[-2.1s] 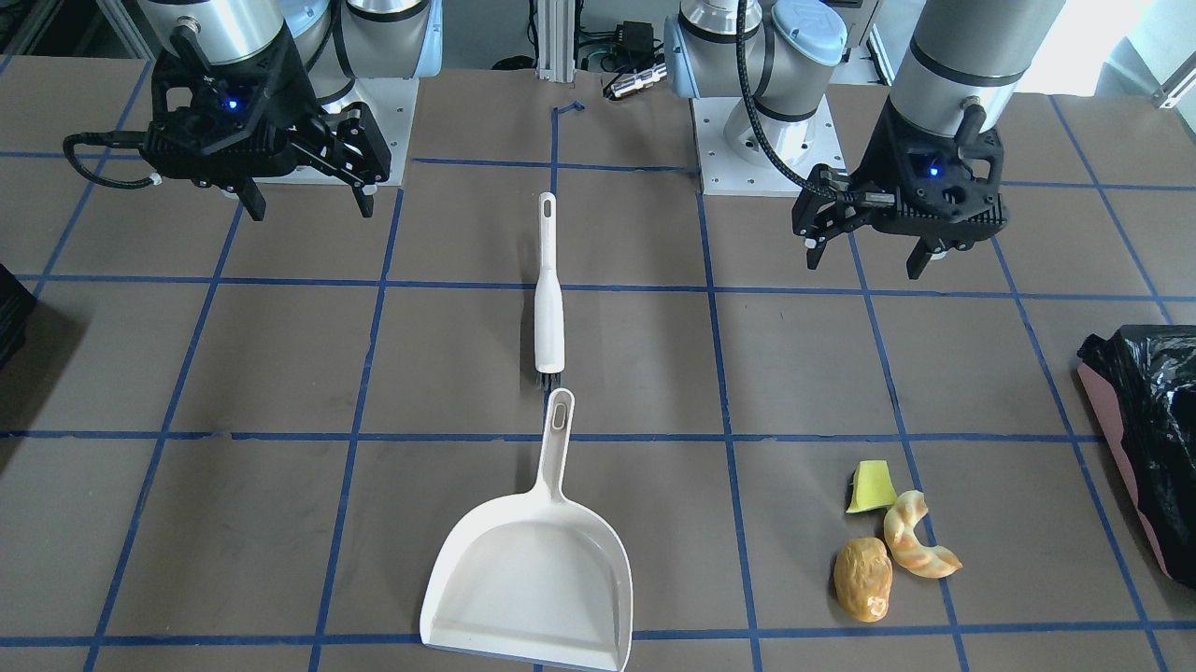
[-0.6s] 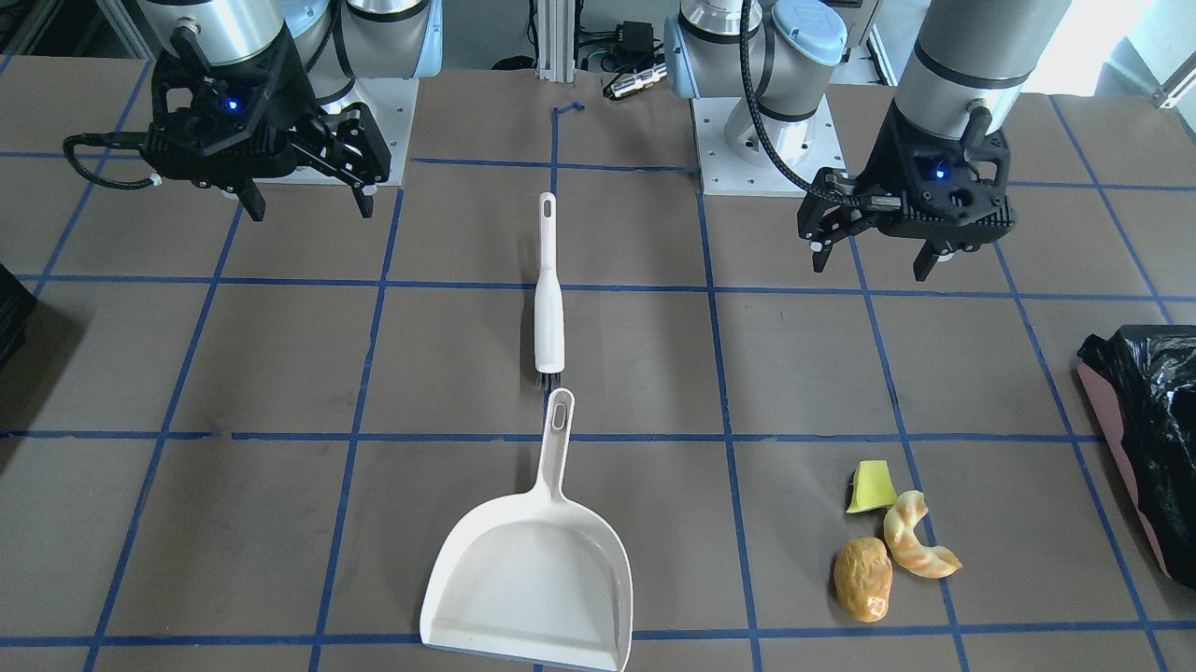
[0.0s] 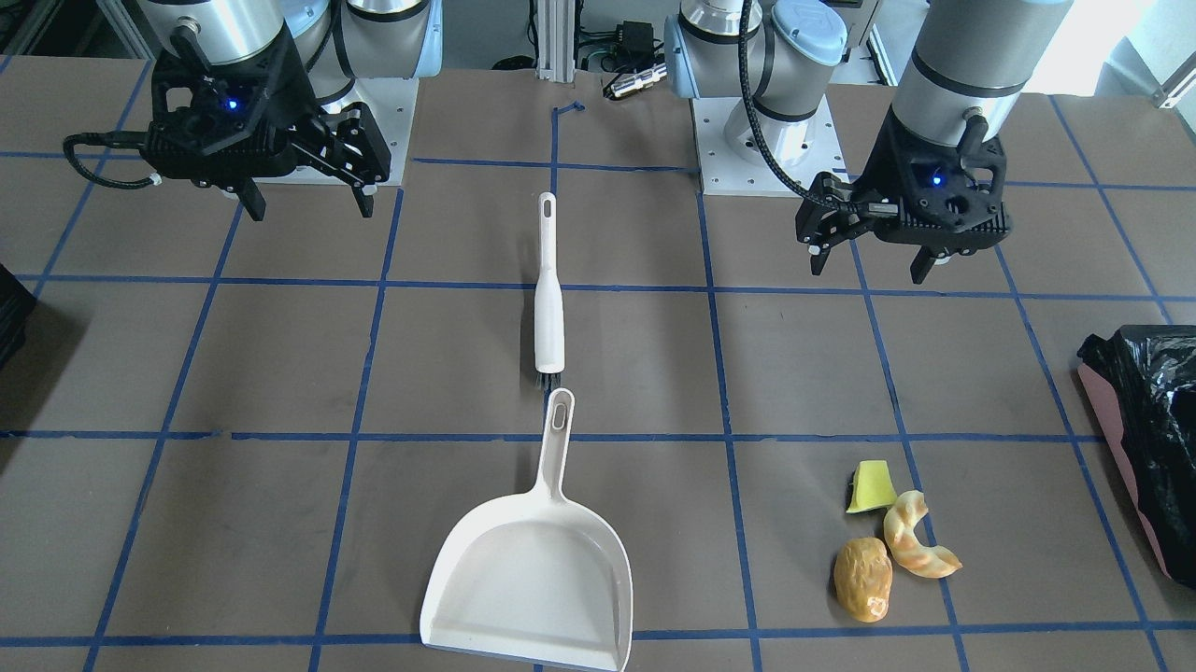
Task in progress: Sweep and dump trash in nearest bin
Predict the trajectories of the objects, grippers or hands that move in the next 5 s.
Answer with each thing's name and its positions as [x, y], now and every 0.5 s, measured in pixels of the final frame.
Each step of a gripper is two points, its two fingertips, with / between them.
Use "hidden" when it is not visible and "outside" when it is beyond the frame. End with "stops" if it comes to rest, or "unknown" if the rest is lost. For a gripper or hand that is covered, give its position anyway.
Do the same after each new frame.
robot's left gripper: [906, 279]/[816, 271] [905, 282]/[814, 275] [897, 311]/[808, 305] [884, 370]/[797, 365] [851, 431]/[764, 426] [768, 475]/[682, 470] [677, 490]/[595, 485] [619, 471]/[542, 465] [593, 447]/[521, 439] [580, 442]/[519, 433] [565, 440]/[537, 435]
robot's right gripper: [364, 209]/[263, 210] [375, 209]/[277, 211] [465, 193]/[379, 196] [547, 202]/[477, 207] [568, 225]/[506, 230] [572, 229]/[517, 235] [564, 230]/[521, 233] [558, 231]/[525, 233] stops

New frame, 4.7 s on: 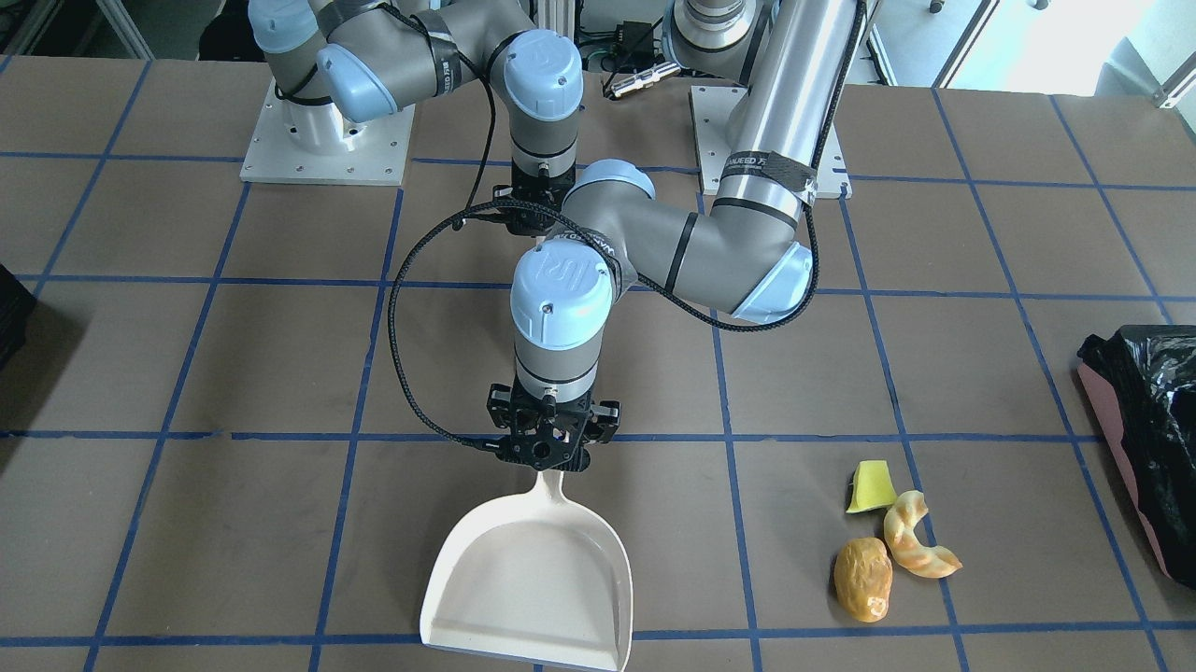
white hand brush: hidden hidden [542, 299] [546, 315] [552, 336] [557, 357] [568, 372] [578, 388] [588, 403] [639, 410] [690, 417]
white dustpan: [531, 564] [524, 562] [528, 563] [623, 557] [743, 549] [861, 541] [924, 531] [988, 521] [1051, 512] [1038, 514] [1024, 518]
robot's left gripper: [571, 442]/[528, 434] [564, 439]/[539, 434] [585, 440]/[559, 433] [690, 448]/[664, 437] [823, 455]/[796, 439] [956, 458]/[931, 436] [1064, 458]/[1044, 432] [1170, 450]/[1152, 423] outside/[1185, 452] [1187, 491]/[1175, 464] [1172, 500]/[1160, 474]
robot's right gripper: [551, 231]/[534, 231] [551, 232]/[534, 231] [552, 232]/[535, 231] [561, 239]/[544, 235] [581, 257]/[564, 251] [606, 279]/[589, 272] [631, 314]/[614, 304] [640, 328]/[623, 319] [641, 329]/[623, 320] [647, 330]/[629, 321] [687, 334]/[669, 327]

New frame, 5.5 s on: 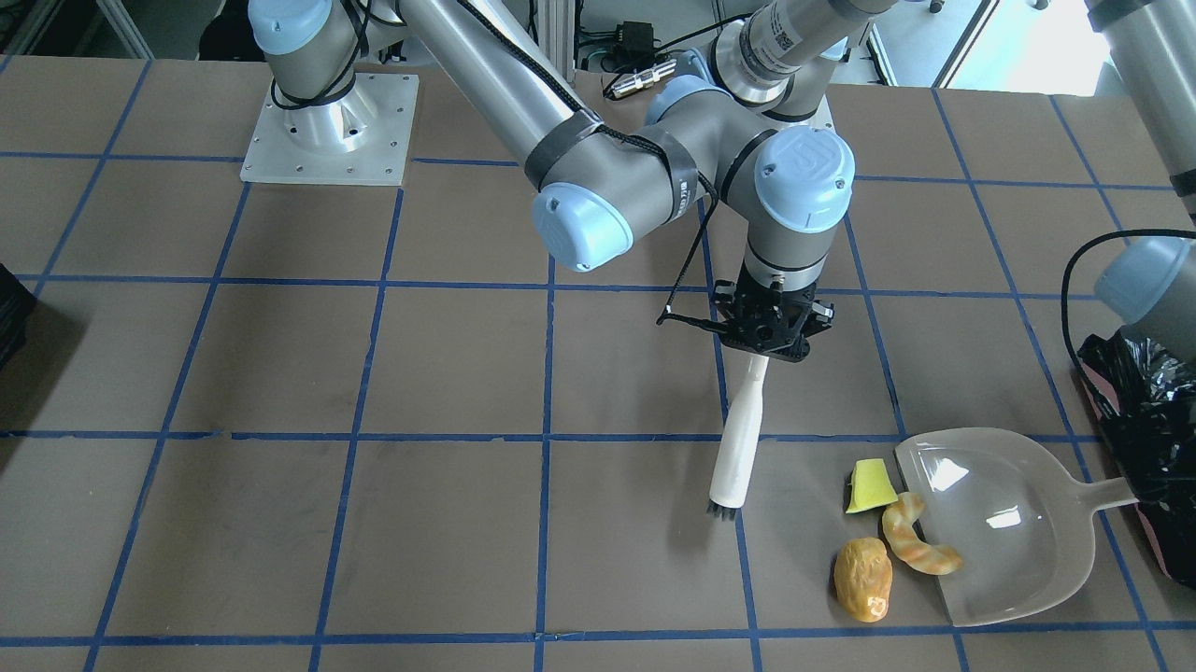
white hand brush: [744, 424] [778, 451] [804, 474] [826, 494] [858, 498] [892, 495] [848, 492] [803, 489] [771, 500] [776, 549] [793, 567]
white dustpan: [1009, 521] [996, 529] [989, 532] [986, 532] [960, 538] [925, 547] [922, 546] [918, 546] [918, 545] [926, 544] [928, 543]
yellow sponge piece: [871, 487] [868, 486] [866, 485] [865, 485] [886, 485] [916, 485] stops
curved croissant: [916, 536] [906, 542] [902, 544] [901, 543] [921, 548] [949, 554] [942, 553] stops
golden oval bread roll: [863, 579] [863, 579] [864, 579] [865, 579] [862, 599] [858, 627] [850, 625] [843, 623] [837, 621] [839, 620] [856, 613]
robot's left gripper: [1146, 502]/[1133, 476] [1123, 511]/[1108, 485] [1122, 512]/[1108, 486] [1118, 511]/[1104, 485] [1089, 513]/[1075, 487] [1060, 524]/[1045, 497] [1034, 526]/[1021, 500] [1031, 528]/[1018, 503] [1050, 523]/[1038, 498] stops
robot's right gripper: [768, 340]/[748, 335] [809, 368]/[789, 363] [824, 392]/[804, 387] [849, 413]/[829, 409] [854, 405]/[835, 407] [833, 398]/[816, 406] [826, 384]/[808, 389] [801, 383]/[781, 383] [788, 411]/[768, 405] [804, 465]/[784, 458] [821, 476]/[800, 472]

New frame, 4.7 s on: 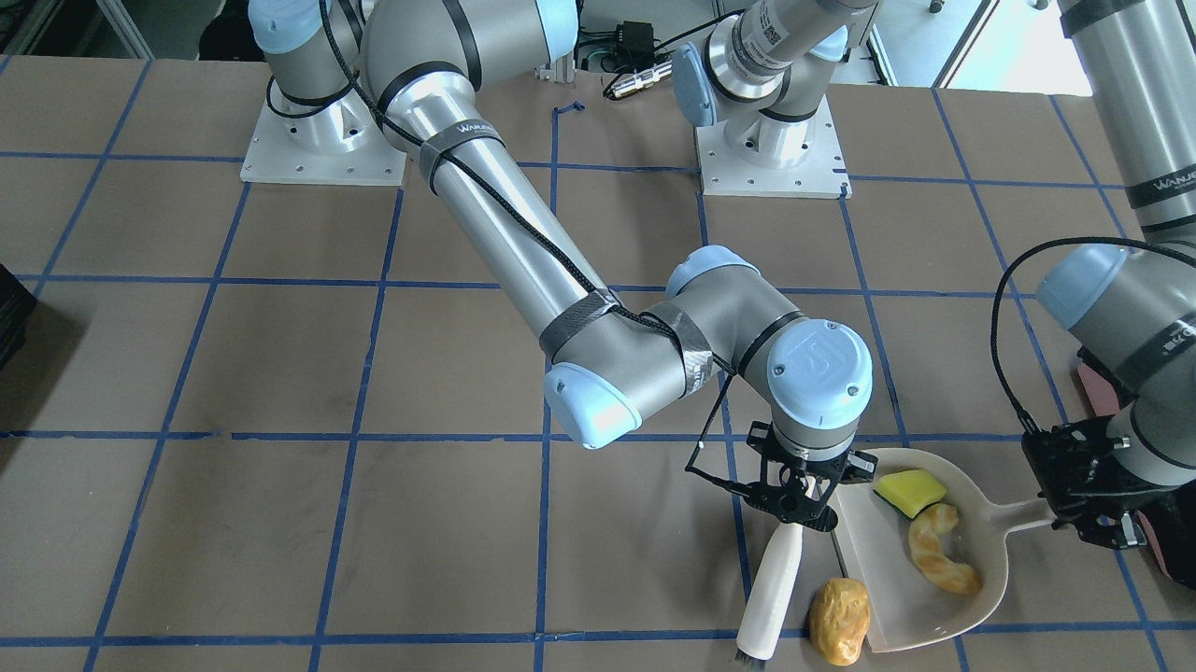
white hand brush: [777, 569] [804, 565] [830, 560] [842, 545] [840, 519] [808, 504] [730, 473] [625, 415] [565, 360] [549, 314] [557, 302]
white dustpan: [929, 543] [927, 543] [926, 543] [925, 543] [925, 543] [925, 543] [932, 542] [948, 539] [973, 528] [1016, 502] [1106, 444]
yellow sponge piece: [910, 491] [911, 491] [912, 491] [911, 490] [909, 489] [908, 489] [914, 488] [927, 486] [949, 474] [989, 447] [1078, 392]
curved croissant: [940, 551] [939, 551] [938, 551] [939, 550] [940, 548] [940, 546] [947, 544] [963, 542] [989, 530] [1035, 503] [1129, 448]
golden oval bread roll: [839, 620] [868, 609] [896, 599] [910, 590] [910, 583] [903, 580] [907, 577] [928, 573] [960, 560] [1009, 532] [1103, 472]
robot's left gripper: [1053, 524]/[1041, 499] [1054, 525]/[1041, 499] [1053, 525]/[1041, 499] [1053, 525]/[1041, 499] [1053, 525]/[1041, 499] [1052, 524]/[1040, 499] [1052, 525]/[1040, 499] [1065, 523]/[1051, 497] [1118, 497]/[1103, 473] [1172, 450]/[1155, 426] outside
robot's right gripper: [817, 477]/[796, 470] [817, 469]/[796, 467] [809, 453]/[789, 456] [823, 428]/[804, 435] [806, 410]/[788, 418] [755, 400]/[736, 407] [691, 386]/[671, 391] [599, 314]/[578, 315] [556, 253]/[537, 252] [572, 232]/[555, 230] [570, 230]/[552, 228]

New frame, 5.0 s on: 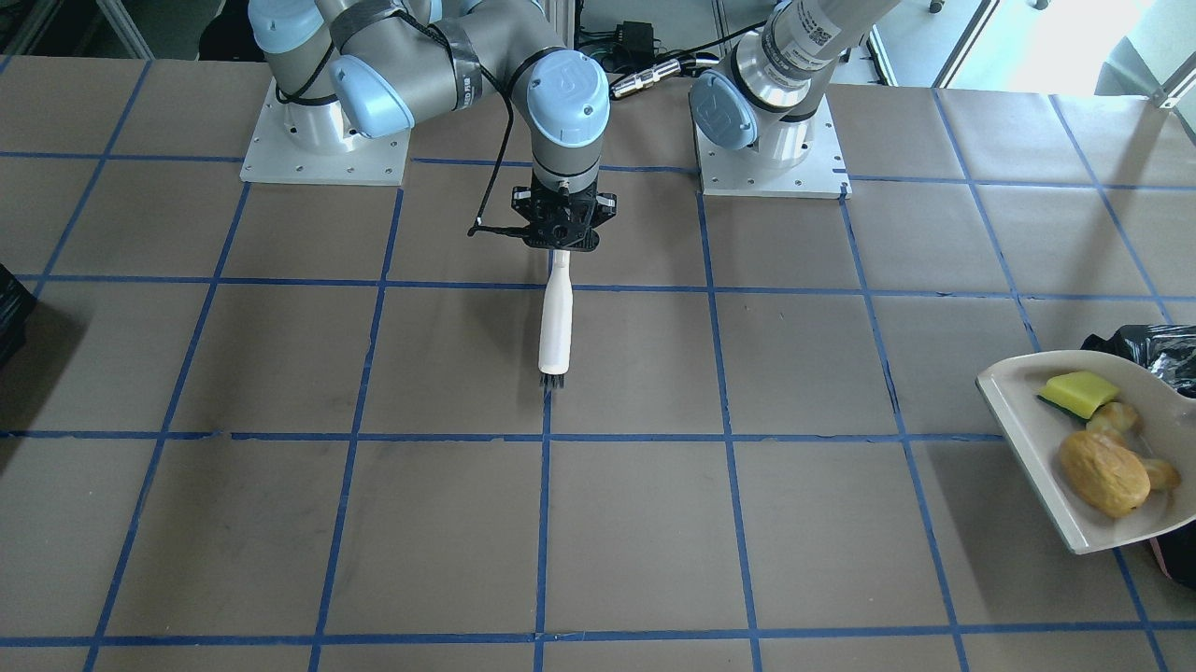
golden oval bread roll: [1103, 472] hidden hidden hidden hidden hidden [1190, 444] [1190, 438] stops
robot's right gripper: [570, 230]/[552, 228] [568, 230]/[550, 229] [564, 234]/[546, 233] [561, 233]/[544, 232] [561, 234]/[544, 232] [562, 235]/[544, 234] [570, 237]/[536, 234] [583, 245]/[542, 243] [586, 242]/[531, 243] [529, 232]/[450, 236] [417, 194]/[319, 201]

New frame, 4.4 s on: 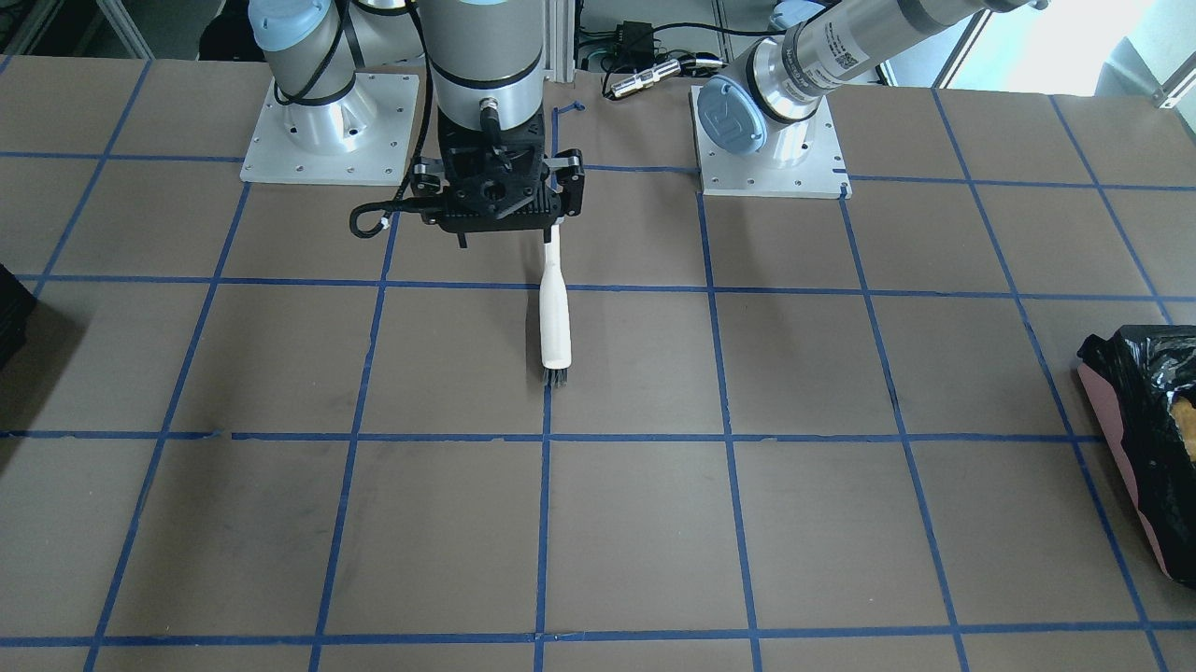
white dustpan: hidden hidden hidden [1189, 545] [1104, 555] [1017, 565] [889, 564] [760, 559] [654, 551] [599, 576] [561, 591]
robot's left gripper: outside outside outside outside outside/[1184, 447] [1075, 433]/[1038, 424] [889, 426]/[856, 421] [788, 411]/[759, 403] [707, 413]/[679, 405] [646, 453]/[619, 446] [604, 467]/[578, 459]
robot's right gripper: [543, 234]/[468, 237] [429, 200]/[331, 206] [385, 192]/[288, 196] [357, 217]/[254, 216] [341, 222]/[238, 216] stops

